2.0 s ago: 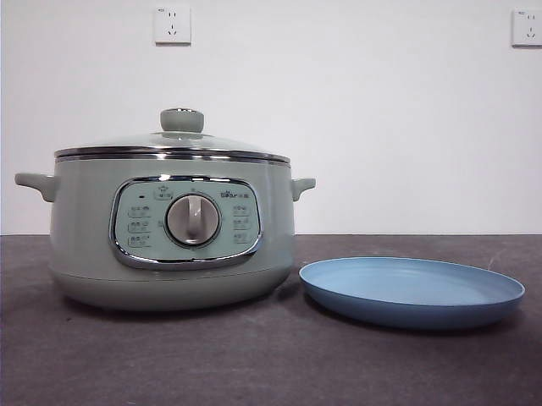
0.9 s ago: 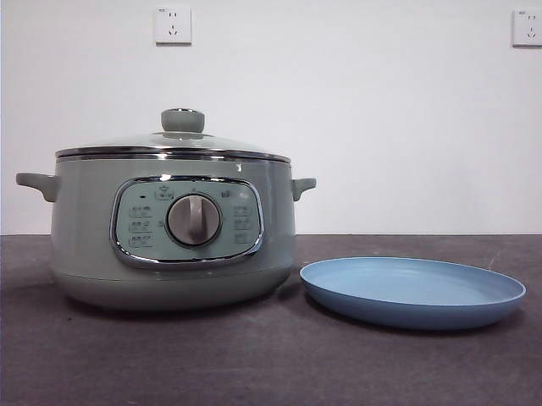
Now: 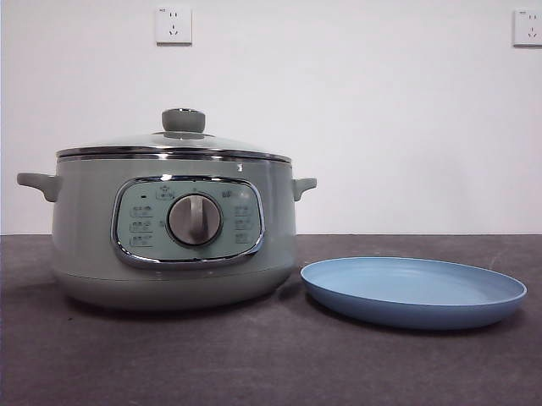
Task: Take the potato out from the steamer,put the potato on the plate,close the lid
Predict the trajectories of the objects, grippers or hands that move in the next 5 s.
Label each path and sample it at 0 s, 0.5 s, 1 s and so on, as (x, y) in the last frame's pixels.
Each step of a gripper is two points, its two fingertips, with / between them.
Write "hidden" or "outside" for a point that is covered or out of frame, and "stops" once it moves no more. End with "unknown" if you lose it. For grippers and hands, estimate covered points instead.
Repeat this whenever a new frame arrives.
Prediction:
glass steamer lid: (174, 142) (174, 142) (174, 142) (174, 142) (174, 137) (170, 34) hidden hidden hidden hidden hidden
left gripper: outside (137, 56)/(197, 21) (151, 125)/(210, 111) (162, 132)/(202, 129) (163, 125)/(203, 124) outside outside outside outside outside outside
right gripper: outside outside outside outside outside outside outside (238, 6)/(279, 28) (125, 106)/(200, 126) (140, 197)/(205, 210) (162, 189)/(207, 195)

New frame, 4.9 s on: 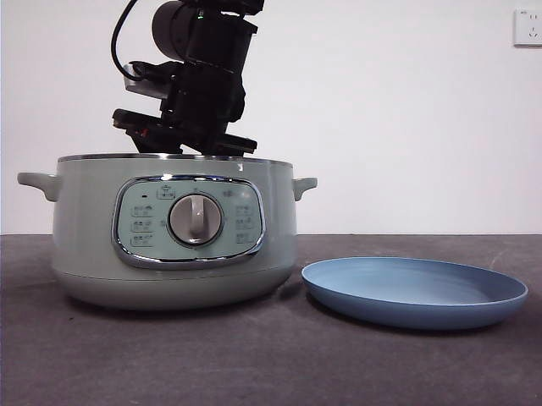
glass steamer lid: hidden hidden hidden hidden hidden hidden hidden (154, 5) (168, 62) (172, 124) (178, 141)
orange-brown potato: hidden (271, 76) (391, 33) (412, 195) (416, 263) (410, 270) (417, 270) stops
left gripper: outside outside outside outside outside outside outside outside (159, 47)/(198, 40) (165, 106)/(202, 101) (168, 129)/(206, 125)
right gripper: (152, 207)/(196, 216) (218, 86)/(267, 78) outside (381, 194)/(431, 180) (384, 255)/(434, 246) (378, 260)/(428, 251) (372, 179)/(445, 183) (411, 21)/(486, 41) (446, 12)/(525, 30) stops

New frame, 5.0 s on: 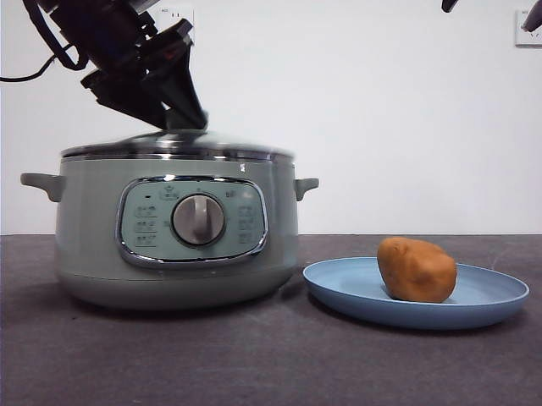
left gripper: (169, 130)/(206, 126) (165, 128)/(203, 124) (163, 92)/(209, 79) outside outside outside outside outside outside outside outside

